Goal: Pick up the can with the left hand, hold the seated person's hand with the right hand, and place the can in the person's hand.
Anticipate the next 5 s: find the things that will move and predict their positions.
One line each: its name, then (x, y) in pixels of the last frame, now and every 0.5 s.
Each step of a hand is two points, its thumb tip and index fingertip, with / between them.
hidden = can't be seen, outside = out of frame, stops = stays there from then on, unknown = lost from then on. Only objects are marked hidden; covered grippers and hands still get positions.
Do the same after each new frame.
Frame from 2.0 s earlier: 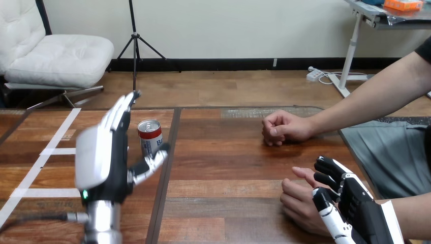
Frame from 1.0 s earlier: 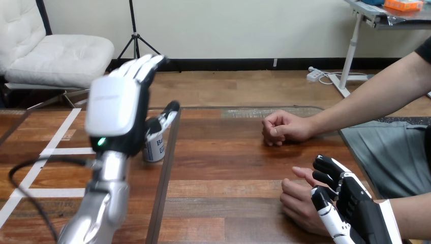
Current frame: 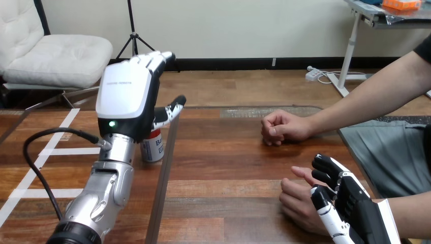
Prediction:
left robot hand: (182, 98)/(174, 57) (180, 110)/(169, 72) (177, 122)/(164, 88) (178, 128)/(163, 94) (180, 134)/(163, 101) (181, 140)/(163, 108) (182, 145)/(164, 112) (181, 148)/(163, 114) (179, 151)/(163, 115) (176, 153)/(163, 115) (170, 152)/(162, 115)

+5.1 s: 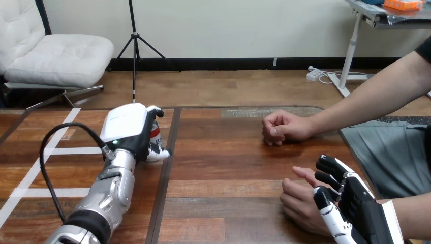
left robot hand: (169, 152)/(162, 115) (171, 141)/(162, 109) (170, 137)/(161, 109) (170, 136)/(160, 110) (171, 139)/(160, 108) (172, 142)/(160, 106) (169, 141)/(156, 98) (168, 143)/(155, 99) (166, 145)/(154, 106) (165, 148)/(154, 113) (164, 150)/(154, 119)

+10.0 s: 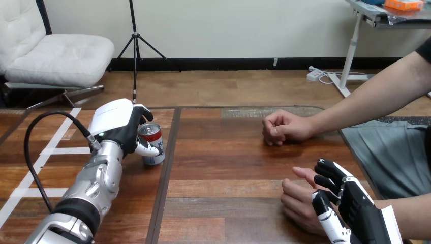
red and white can: (152, 144) (152, 144) (151, 144) (151, 144) (151, 145) (151, 147) (151, 149) (150, 150) (150, 152) stops
left robot hand: (160, 151)/(152, 120) (160, 153)/(151, 119) (159, 155)/(149, 119) (159, 158)/(148, 119) (161, 162)/(149, 122) (162, 157)/(152, 124) (164, 150)/(154, 124) (166, 147)/(156, 123) (167, 144)/(158, 122) stops

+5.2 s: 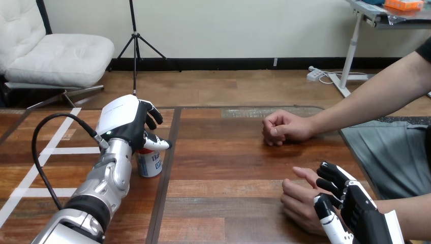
left robot hand: (170, 145)/(161, 123) (171, 148)/(160, 123) (175, 136)/(151, 104) (172, 133)/(145, 107) (168, 131)/(140, 110) (169, 132)/(141, 112) (169, 134)/(142, 114) (170, 137)/(143, 117) (170, 140)/(143, 119) (171, 138)/(145, 118) (172, 136)/(145, 117)

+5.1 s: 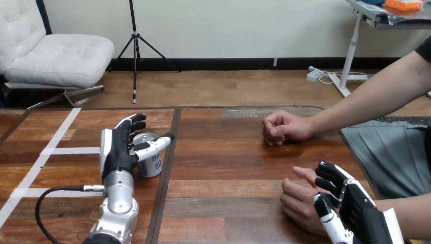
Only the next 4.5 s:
red and white can: (148, 155) (147, 155) (147, 156) (147, 157) (146, 159) (146, 160) (146, 160) (145, 162) (144, 166) (143, 169)
left robot hand: (172, 135)/(145, 117) (176, 137)/(149, 118) (175, 139)/(148, 120) (174, 142)/(146, 123) (174, 144)/(147, 125) (174, 146)/(148, 127) (174, 147)/(148, 127) (171, 145)/(148, 128) (165, 143)/(146, 130) (161, 142)/(144, 131)

